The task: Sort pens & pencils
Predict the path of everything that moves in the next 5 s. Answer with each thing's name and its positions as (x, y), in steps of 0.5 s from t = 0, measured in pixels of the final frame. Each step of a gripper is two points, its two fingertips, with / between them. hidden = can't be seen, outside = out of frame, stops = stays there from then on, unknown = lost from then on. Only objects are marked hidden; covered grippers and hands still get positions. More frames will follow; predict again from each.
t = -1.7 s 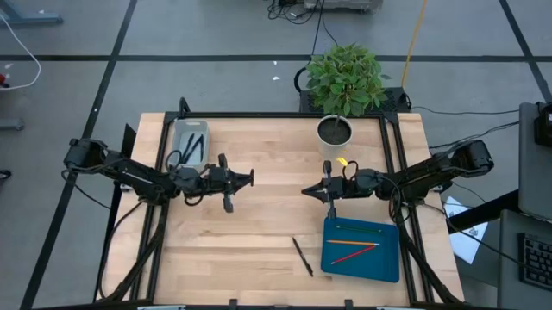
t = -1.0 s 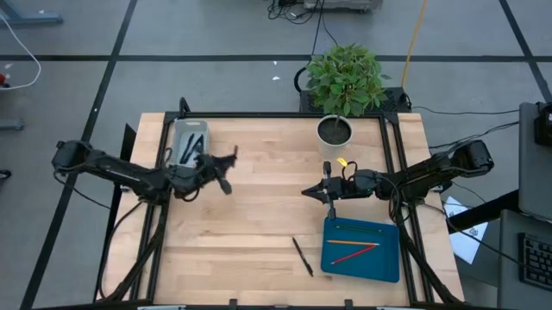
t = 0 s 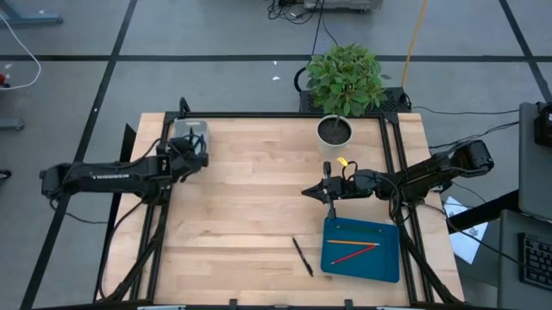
robot's left gripper: (191, 142)/(192, 142) (191, 143)/(194, 143) (187, 142)/(198, 144) (223, 144)/(230, 151) (245, 181)/(246, 186) (256, 192)/(256, 192) (247, 187)/(247, 187) stops
robot's right gripper: (301, 193)/(301, 193) (301, 193)/(301, 193) (301, 193)/(301, 193) (301, 193)/(301, 193) (301, 192)/(301, 192) (301, 192)/(301, 192) (301, 192)/(301, 192) (301, 193)/(301, 193) (294, 215)/(294, 215) (302, 229)/(302, 229) (301, 252)/(301, 252)

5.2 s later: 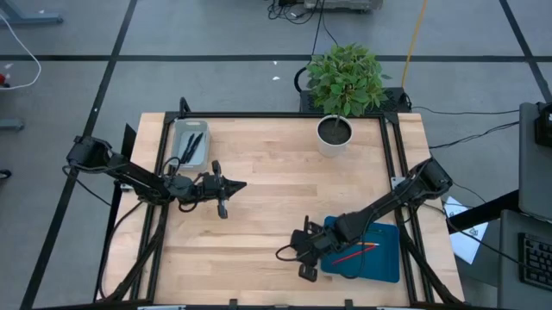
black pen: (303, 257) (303, 257) (303, 257) hidden hidden (266, 236) (266, 226) (266, 211) (266, 195) stops
orange pencil: (353, 243) (353, 243) (353, 243) (357, 242) (357, 233) (356, 228) stops
red pencil: (353, 255) (353, 255) (353, 255) (354, 254) (360, 262) (364, 269) stops
robot's left gripper: (247, 185)/(247, 185) (247, 184)/(247, 184) (247, 185)/(247, 185) (247, 185)/(247, 185) (247, 184)/(248, 185) (247, 184)/(248, 186) (248, 185)/(248, 187) (256, 178)/(257, 196) (263, 176)/(264, 197) (269, 182)/(269, 199) (271, 187)/(270, 203)
robot's right gripper: (297, 260)/(298, 257) (292, 266)/(294, 254) (296, 249)/(300, 239) (296, 249)/(299, 241) (296, 244)/(296, 244) (270, 248)/(270, 248) (277, 208)/(277, 207) (283, 183)/(283, 183) (267, 184)/(267, 184) stops

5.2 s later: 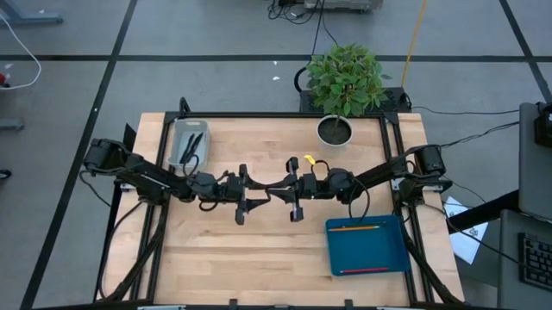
black pen: (267, 192) (267, 192) (267, 192) (266, 191) (263, 188) (245, 179) (224, 171) (219, 169) (210, 158) (193, 140) hidden
robot's left gripper: (271, 188)/(270, 201) (273, 192)/(273, 198) (282, 191)/(282, 201) (275, 193)/(275, 198) (275, 192)/(275, 194) (256, 180)/(256, 182) (228, 171)/(229, 173) (227, 172)/(227, 174) (221, 158)/(222, 160) (195, 137)/(197, 138) (194, 137)/(196, 137)
robot's right gripper: (266, 188)/(266, 187) (266, 188)/(266, 187) (266, 189)/(266, 188) (266, 188)/(266, 188) (266, 190)/(265, 186) (281, 189)/(281, 172) (308, 192)/(308, 176) (308, 193)/(307, 177) (308, 193)/(307, 177) (308, 193)/(307, 177) (307, 188)/(307, 172)

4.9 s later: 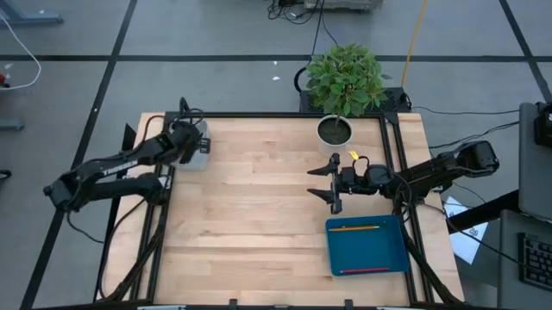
robot's left gripper: (193, 136)/(195, 137) (192, 137)/(199, 139) (215, 124)/(220, 128) (235, 169)/(235, 169) (232, 181)/(232, 181) (220, 173)/(220, 173) (208, 173)/(208, 173) (213, 178)/(213, 178) (217, 178)/(217, 178) stops
robot's right gripper: (307, 189)/(307, 173) (307, 187)/(307, 172) (307, 187)/(307, 172) (307, 188)/(307, 172) (307, 188)/(307, 172) (306, 181)/(306, 176) (306, 179)/(306, 179) (306, 179)/(306, 179) (306, 180)/(306, 180) (308, 179)/(308, 179) (339, 178)/(339, 178)

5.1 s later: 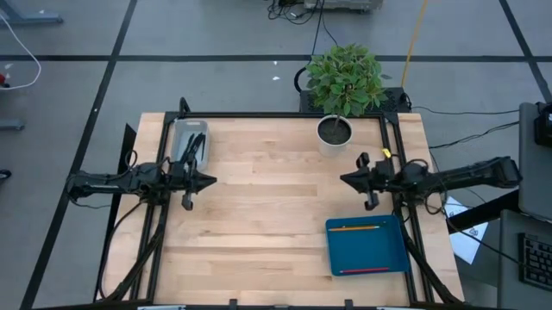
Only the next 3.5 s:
robot's right gripper: (339, 179)/(339, 179) (344, 188)/(344, 188) (343, 192)/(343, 192) stops

